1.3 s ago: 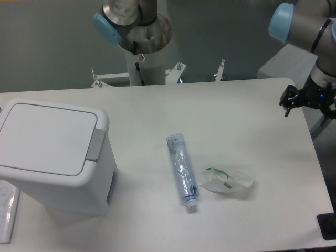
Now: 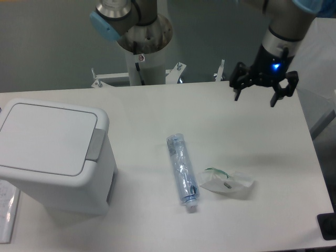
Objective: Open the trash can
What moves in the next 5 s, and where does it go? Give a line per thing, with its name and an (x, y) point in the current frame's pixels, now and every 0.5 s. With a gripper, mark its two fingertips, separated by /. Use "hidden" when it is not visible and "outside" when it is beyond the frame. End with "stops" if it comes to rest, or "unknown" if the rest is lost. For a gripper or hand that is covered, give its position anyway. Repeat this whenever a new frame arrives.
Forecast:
white trash can lid: (46, 139) (46, 139) (46, 139) (46, 139) (46, 139) (46, 139) (46, 139) (37, 132) (12, 117) (5, 115) (4, 117)
gripper: (271, 103)/(238, 98) (223, 120)/(187, 116) (186, 132)/(148, 127) (145, 142)/(106, 133) (135, 157)/(95, 148) (136, 156)/(96, 147) (139, 156)/(100, 147) (139, 157)/(101, 149) (140, 156)/(101, 148) (150, 155)/(109, 147) (194, 139)/(153, 137)

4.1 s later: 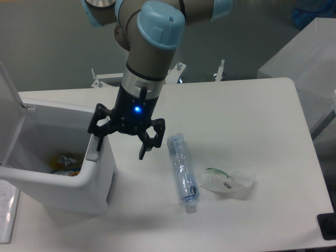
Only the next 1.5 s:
gripper: (140, 156)/(101, 148) (153, 154)/(112, 147) (215, 135)/(175, 134) (276, 117)/(240, 116)

